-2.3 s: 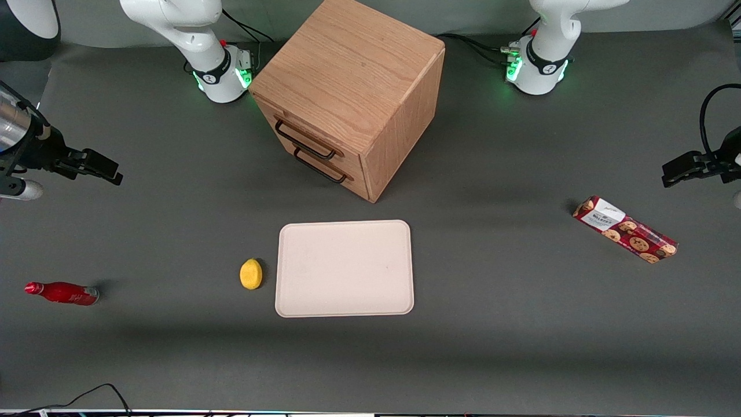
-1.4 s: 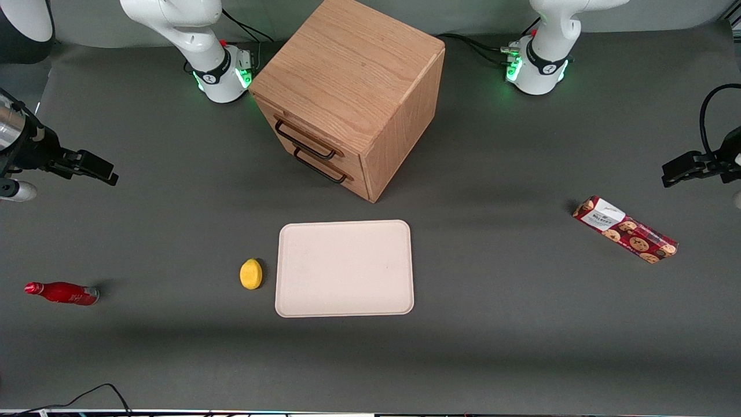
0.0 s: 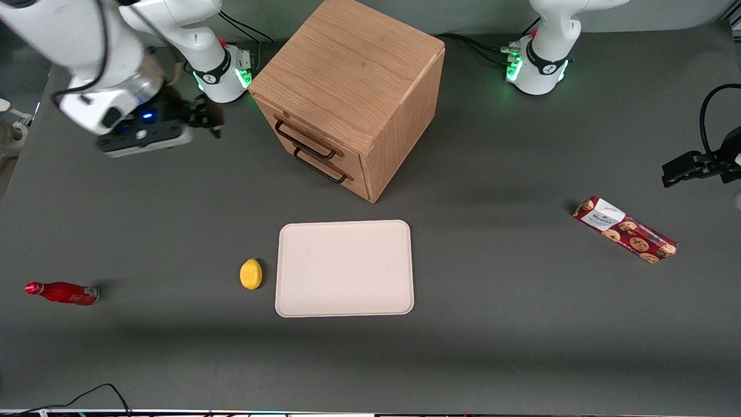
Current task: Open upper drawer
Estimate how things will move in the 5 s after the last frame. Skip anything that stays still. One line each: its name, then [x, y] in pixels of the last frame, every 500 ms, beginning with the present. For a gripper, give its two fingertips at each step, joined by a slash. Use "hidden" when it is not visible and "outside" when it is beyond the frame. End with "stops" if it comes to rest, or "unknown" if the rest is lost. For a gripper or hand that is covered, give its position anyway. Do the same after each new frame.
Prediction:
gripper: [172, 144]/[217, 135] [231, 124]/[272, 107] [245, 129]/[284, 110] [255, 141]/[290, 118] [263, 154]/[295, 130] [273, 156]/[300, 131] [274, 159]/[301, 134] [275, 160]/[301, 135] [276, 160]/[301, 136] [277, 164]/[302, 140] [276, 168]/[300, 145]

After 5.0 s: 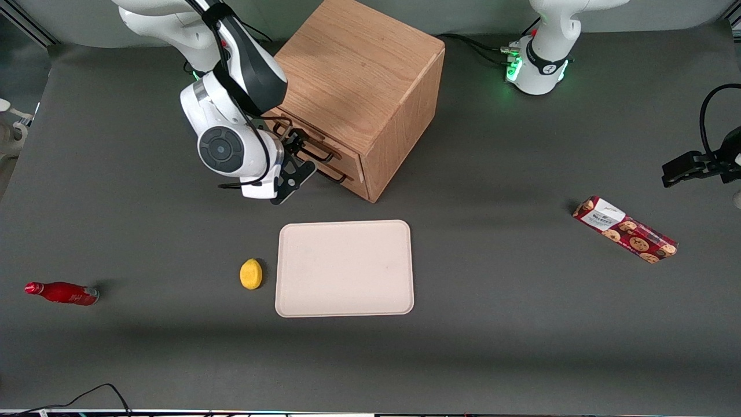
wooden upper drawer with black handle: [336, 105] [330, 115] [324, 122] [318, 131] [310, 141] [303, 150] [300, 155] [297, 158] [295, 162] [290, 169] [284, 177]
gripper: [276, 168]/[301, 144] [268, 175]/[293, 152] [259, 185]/[283, 161] [252, 196]/[275, 171] [240, 205]/[263, 179] [230, 215]/[253, 188] [227, 221]/[249, 194] [229, 227]/[252, 199] [230, 236]/[252, 207] [228, 247]/[249, 218] [219, 255]/[240, 225]

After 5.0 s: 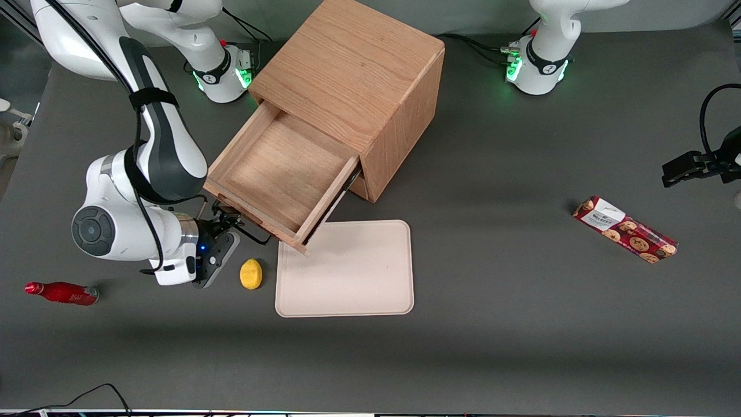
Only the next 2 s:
gripper: [219, 255]/[240, 224] [210, 250]/[232, 219] [151, 186]/[191, 167] [69, 154]/[113, 148] [56, 161]/[100, 157]

